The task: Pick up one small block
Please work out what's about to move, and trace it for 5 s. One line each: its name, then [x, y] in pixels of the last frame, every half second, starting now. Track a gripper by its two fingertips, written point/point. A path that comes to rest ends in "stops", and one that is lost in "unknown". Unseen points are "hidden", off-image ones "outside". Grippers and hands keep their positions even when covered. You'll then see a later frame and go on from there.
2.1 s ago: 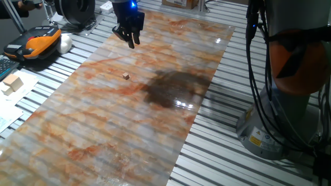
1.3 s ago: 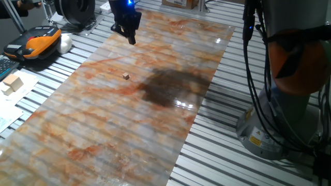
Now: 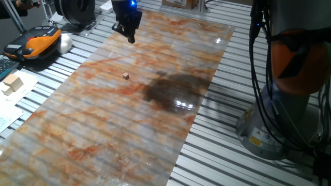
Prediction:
gripper: [132, 41]/[132, 41] [130, 41]/[130, 41] [127, 39]/[127, 39] [126, 42]/[126, 42] [125, 46]/[125, 46] [125, 49]/[125, 49] [125, 50]/[125, 50] [125, 50]/[125, 50] [124, 48]/[124, 48] stops

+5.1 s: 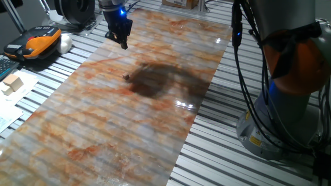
gripper: [125, 47]/[125, 47] [124, 47]/[124, 47] [124, 47]/[124, 47] [124, 49]/[124, 49] [122, 51]/[122, 51] [122, 56]/[122, 56] [122, 58]/[122, 58] [122, 60]/[122, 60] [122, 64]/[123, 62] [120, 66]/[125, 62] [120, 68]/[124, 64]

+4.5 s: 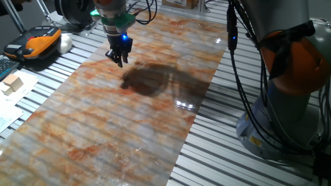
gripper: [121, 65]/[125, 62] [120, 67]/[124, 63] [120, 70]/[125, 66] [119, 72]/[126, 66] [120, 73]/[125, 68] [120, 73]/[126, 68] [120, 75]/[128, 69] [121, 77]/[128, 70] [122, 78]/[129, 72] stops

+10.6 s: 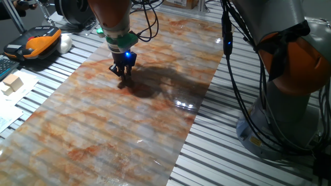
small wooden block: [126, 76] [126, 76] [126, 76] [126, 76] [126, 76] [126, 76] [126, 76] [126, 75] [125, 71] [124, 68] [121, 66]
gripper: [123, 78]/[128, 75] [123, 78]/[128, 75] [123, 78]/[128, 75] [123, 78]/[128, 75] [123, 78]/[128, 75] [123, 78]/[128, 75] [124, 78]/[127, 75] [124, 77]/[127, 74] [123, 73]/[127, 71] [123, 70]/[126, 67] [120, 68]/[123, 65]

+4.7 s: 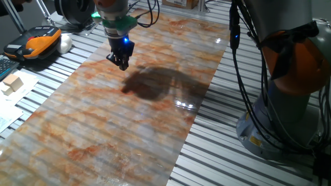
small wooden block: [124, 67] [118, 66] [117, 67] [116, 67] [115, 68] [115, 68] [115, 68] [115, 68] [115, 74] [116, 90] [116, 96]
gripper: [122, 69]/[126, 66] [118, 68]/[121, 65] [115, 68]/[118, 66] [114, 69]/[117, 66] stops

